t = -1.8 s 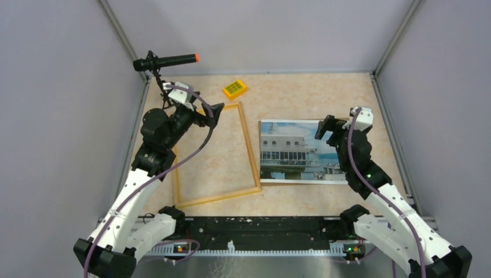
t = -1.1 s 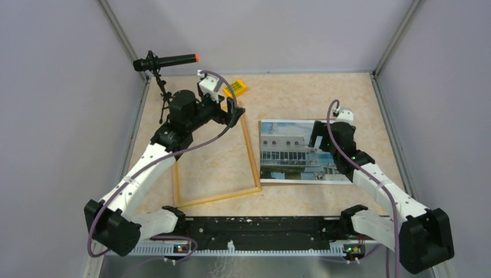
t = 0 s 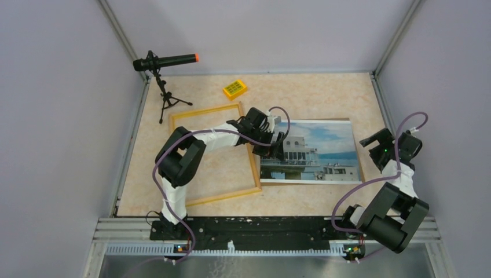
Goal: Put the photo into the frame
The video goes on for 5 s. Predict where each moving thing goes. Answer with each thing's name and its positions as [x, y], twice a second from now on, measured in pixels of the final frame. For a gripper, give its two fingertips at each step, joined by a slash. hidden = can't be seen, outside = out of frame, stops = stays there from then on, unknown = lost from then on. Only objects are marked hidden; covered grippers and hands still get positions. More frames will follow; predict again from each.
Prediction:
clear plastic sheet: [308, 151] [308, 151] [308, 151] [308, 151] [308, 151] [308, 151] [309, 147] [307, 130] [285, 124] [259, 129] [242, 138]
robot's left gripper: [270, 157]/[285, 160] [270, 157]/[284, 156] [269, 157]/[283, 155] [270, 157]/[284, 155] [270, 156]/[284, 155] [268, 153]/[283, 154] [263, 135]/[278, 140] [253, 120]/[267, 127] [218, 101]/[238, 113] [193, 96]/[218, 102] [211, 103]/[233, 109]
robot's right gripper: [362, 142]/[374, 159] [356, 143]/[367, 159] [352, 133]/[358, 145] [354, 127]/[358, 138] [348, 136]/[351, 145] [350, 137]/[352, 141] [353, 136]/[353, 136] [359, 98]/[359, 98] [322, 86]/[322, 86] [304, 117]/[304, 117] [295, 122]/[295, 123]

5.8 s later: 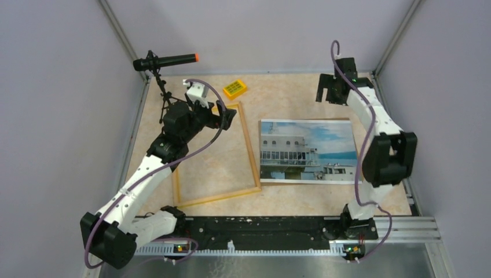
robot's left gripper: [215, 104]/[235, 110] [220, 107]/[239, 113] [222, 108]/[242, 114] [223, 108]/[243, 115] [222, 108]/[242, 114] [221, 107]/[241, 113] [220, 107]/[241, 113] [220, 107]/[241, 113] [221, 107]/[241, 113] [221, 81]/[243, 87] [224, 91]/[245, 102]
robot's right gripper: [319, 101]/[341, 104] [280, 158]/[291, 165] [281, 164]/[288, 171] [281, 166]/[286, 172] [273, 161]/[274, 164] [274, 159]/[274, 159] [272, 163]/[272, 163] [273, 165]/[273, 165] [270, 149]/[273, 151] [271, 161]/[280, 166] [266, 171]/[273, 175]

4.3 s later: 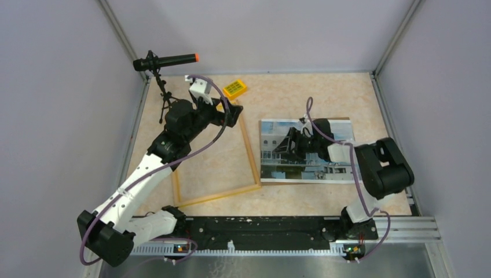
robot's left gripper: [221, 100]/[242, 106] [221, 83]/[243, 93] [225, 90]/[245, 101] [226, 90]/[246, 102] [231, 93]/[250, 104] stops
robot's right gripper: [273, 151]/[282, 157] [267, 173]/[276, 177] [263, 166]/[267, 169] [263, 162]/[263, 163] [261, 156]/[261, 156] [249, 150]/[249, 150] [242, 149]/[242, 149] [238, 144]/[238, 144] [233, 145]/[233, 145] stops

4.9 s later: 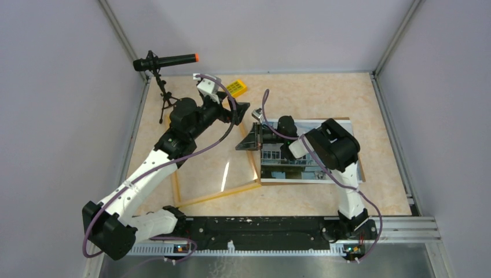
robot's left gripper: [229, 94]/[249, 103] [229, 94]/[249, 103] [229, 94]/[249, 103] [229, 94]/[249, 103] [229, 94]/[249, 103] [229, 94]/[249, 103] [230, 94]/[249, 104] [230, 94]/[250, 104] [230, 94]/[250, 104] [179, 120]/[199, 114] [162, 162]/[176, 146]

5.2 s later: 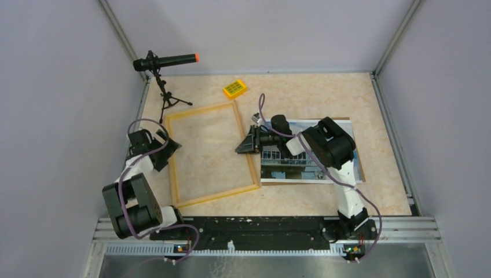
wooden picture frame: [209, 152] [214, 152] [219, 152] [222, 152] stops
clear plastic sheet: [209, 152] [214, 152] [219, 152] [222, 152] stops
robot's left gripper: [169, 161]/[181, 146] [181, 157]/[191, 144] [183, 158]/[193, 146] [183, 159]/[193, 146] [183, 159]/[193, 146] [184, 159]/[194, 146] [184, 159]/[194, 146] [184, 158]/[194, 145] [181, 159]/[192, 146] [179, 158]/[191, 145] [177, 151]/[189, 139]
robot's right gripper: [235, 151]/[237, 152] [239, 154]/[239, 154] [239, 148]/[239, 148] [239, 152]/[239, 152] [241, 154]/[241, 154] [242, 154]/[242, 154] [242, 156]/[242, 156] [240, 155]/[240, 155] [238, 154]/[242, 156] [241, 152]/[252, 154] [249, 150]/[263, 150]

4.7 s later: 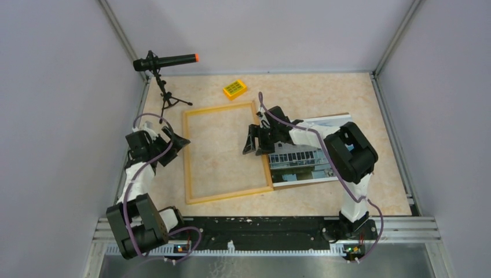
robot's left gripper: [178, 154]/[189, 141] [178, 147]/[190, 137] [203, 142]/[215, 139] [266, 144]/[278, 150] [278, 113]/[293, 120] [268, 115]/[284, 125] [267, 111]/[282, 121] [282, 138]/[295, 141] [285, 165]/[299, 166] stops
robot's right gripper: [243, 153]/[255, 154] [266, 141]/[284, 138] [331, 152]/[345, 162] [338, 147]/[350, 159] [284, 156]/[291, 159] [264, 165]/[270, 167] [275, 148]/[283, 152] [349, 141]/[360, 154] [361, 161]/[371, 177] [350, 153]/[360, 166] [346, 145]/[353, 157]

